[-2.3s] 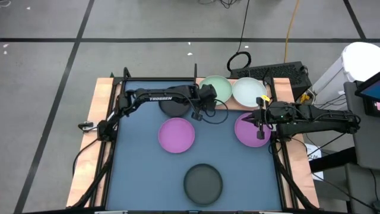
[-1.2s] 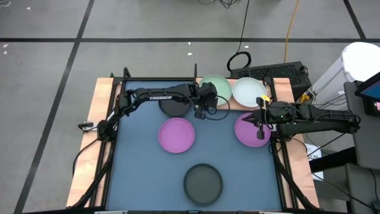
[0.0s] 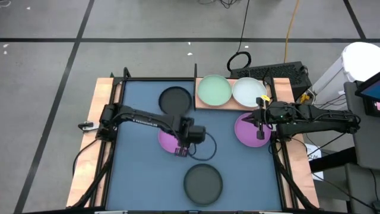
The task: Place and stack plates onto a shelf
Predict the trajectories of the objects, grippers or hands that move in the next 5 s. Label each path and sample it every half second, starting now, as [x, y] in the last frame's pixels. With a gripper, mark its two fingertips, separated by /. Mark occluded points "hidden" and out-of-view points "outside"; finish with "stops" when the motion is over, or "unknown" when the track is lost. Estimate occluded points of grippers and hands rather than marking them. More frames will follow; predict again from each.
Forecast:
purple plate: [176, 135] [176, 135] [176, 135] [176, 135] [179, 135] [185, 135] [197, 131] [210, 117] [220, 97] [229, 82] [227, 72]
robot's left gripper: [189, 137]/[189, 141] [182, 148]/[181, 153] [179, 152]/[178, 156] [179, 151]/[178, 155] [180, 152]/[180, 152] [180, 152]/[180, 152] [191, 148]/[190, 149] [202, 134]/[202, 134] [211, 116]/[211, 116] [221, 103]/[221, 103] [223, 91]/[222, 92]
robot's right gripper: [241, 119]/[241, 119] [241, 119]/[241, 119] [241, 119]/[241, 119] [241, 119]/[241, 119] [239, 122]/[239, 122] [238, 130]/[238, 130] [242, 134]/[242, 134] stops

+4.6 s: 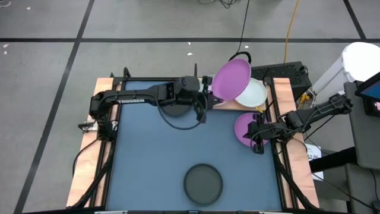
purple plate: [231, 80] [226, 70] [229, 70] [225, 75] [221, 82] [218, 85] [216, 87] [216, 89] stops
robot's left gripper: [223, 100]/[223, 100] [222, 89]/[222, 90] [225, 88]/[225, 88] [221, 91]/[221, 92] [218, 96]/[218, 96] [214, 102]/[214, 102] [212, 103]/[212, 103] [211, 103]/[211, 103] [212, 101]/[211, 104] [214, 104]/[213, 107] [215, 123]/[215, 127]

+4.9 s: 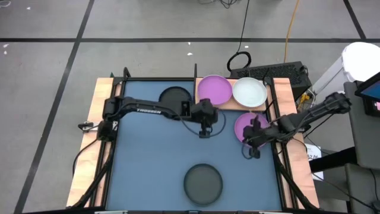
purple plate: [252, 130] [252, 130] [252, 130] [252, 130] [252, 130] [252, 130] [250, 131] [246, 132] [243, 132] [240, 129] [236, 124]
robot's left gripper: [216, 118]/[216, 122] [210, 141]/[210, 145] [201, 152]/[201, 155] [198, 153]/[198, 156] stops
robot's right gripper: [242, 142]/[242, 141] [246, 151]/[247, 147] [252, 150]/[253, 145] [250, 150]/[251, 145] [250, 151]/[250, 146] [249, 151]/[249, 147] [249, 149]/[249, 149] [248, 150]/[248, 150] [246, 149]/[246, 149] [243, 146]/[243, 146] [241, 141]/[241, 141]

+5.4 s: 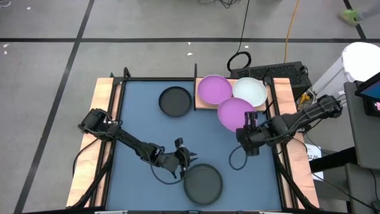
purple plate: [237, 115] [236, 98] [239, 83] [244, 84] [249, 86] [250, 88] [250, 90] stops
robot's left gripper: [197, 155]/[198, 158] [197, 155]/[198, 158] [197, 155]/[198, 158] [196, 156]/[197, 159] [196, 156]/[197, 159] [196, 156]/[197, 159] [196, 156]/[197, 159] [196, 156]/[197, 159] [196, 155]/[197, 159] [196, 153]/[197, 157] [193, 139]/[194, 142]
robot's right gripper: [241, 132]/[241, 132] [238, 117]/[238, 117] [240, 101]/[240, 101] [242, 98]/[242, 98] [246, 100]/[246, 100] [248, 102]/[248, 102] [247, 104]/[248, 104] [245, 103]/[246, 102] [245, 106]/[247, 102] [235, 123]/[236, 119] [236, 135]/[237, 131]

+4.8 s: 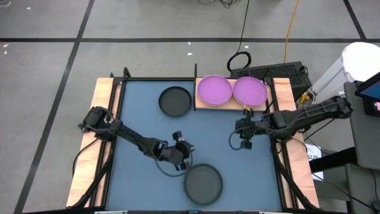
black plate: [175, 102] [175, 102] [175, 102] [175, 102] [175, 101] [171, 100] [170, 96] [175, 87] [182, 76] [199, 61] [221, 61]
robot's left gripper: [194, 146]/[195, 150] [189, 127]/[190, 130] [172, 115]/[172, 120] [170, 112]/[170, 117] [170, 112]/[170, 117] [170, 115]/[170, 116] [168, 111]/[169, 112] [169, 107]/[169, 107] [179, 95]/[179, 95] [194, 82]/[194, 82] [218, 80]/[218, 81]
robot's right gripper: [234, 131]/[234, 127] [234, 136]/[234, 132] [234, 136]/[234, 132] [235, 140]/[235, 136] [235, 141]/[235, 137] [235, 141]/[235, 137] [235, 141]/[235, 137] [235, 141]/[235, 137] [235, 141]/[235, 137] [235, 143]/[235, 139] [234, 144]/[234, 140]

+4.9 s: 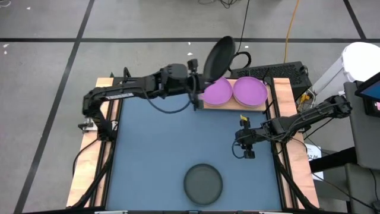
black plate: [219, 59] [229, 65] [225, 73] [219, 78] [219, 85] [215, 83] [215, 88] stops
robot's left gripper: [214, 80]/[214, 81] [225, 84]/[225, 84] [222, 89]/[222, 90] [216, 94]/[216, 94] [213, 100]/[213, 100] [210, 98]/[210, 98] [209, 100]/[209, 101] [209, 100]/[209, 102] [211, 99]/[210, 103] [212, 112]/[212, 116] [203, 139]/[202, 144]

